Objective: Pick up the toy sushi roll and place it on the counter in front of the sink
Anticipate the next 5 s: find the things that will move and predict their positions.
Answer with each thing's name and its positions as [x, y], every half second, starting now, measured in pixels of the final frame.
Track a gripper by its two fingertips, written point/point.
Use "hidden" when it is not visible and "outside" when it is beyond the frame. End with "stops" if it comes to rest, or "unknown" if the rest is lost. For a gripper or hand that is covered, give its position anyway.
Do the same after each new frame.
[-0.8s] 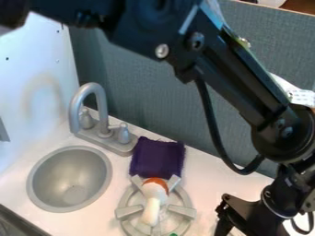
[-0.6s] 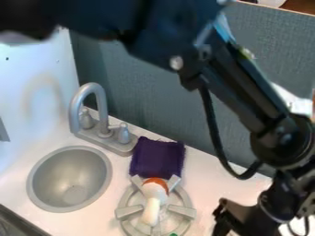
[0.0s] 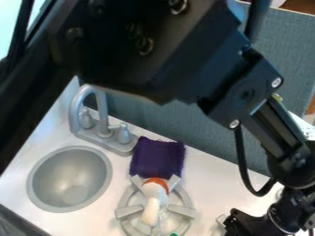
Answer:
toy sushi roll: hidden hidden hidden hidden hidden [166, 225] [98, 206] [80, 202] [78, 215] [80, 217] [83, 219]
black robot gripper: outside [220, 234]/[263, 234] outside outside outside [153, 226]/[177, 234] [85, 208]/[107, 214] [68, 205]/[90, 207] [67, 219]/[88, 220] [72, 214]/[100, 217] [78, 209]/[113, 214]

